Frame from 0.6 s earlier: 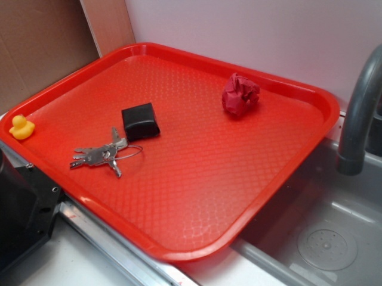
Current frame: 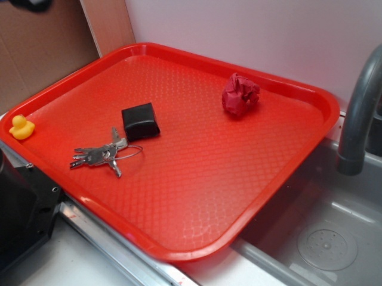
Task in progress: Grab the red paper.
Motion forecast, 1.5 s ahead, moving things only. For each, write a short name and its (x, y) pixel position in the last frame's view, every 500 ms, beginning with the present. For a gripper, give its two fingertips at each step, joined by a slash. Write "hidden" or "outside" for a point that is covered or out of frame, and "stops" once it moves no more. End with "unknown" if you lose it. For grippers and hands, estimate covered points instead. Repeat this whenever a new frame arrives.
black robot gripper: (0, 1)/(33, 11) (114, 40)/(152, 55) (172, 66)/(210, 83) (218, 92)/(254, 112)

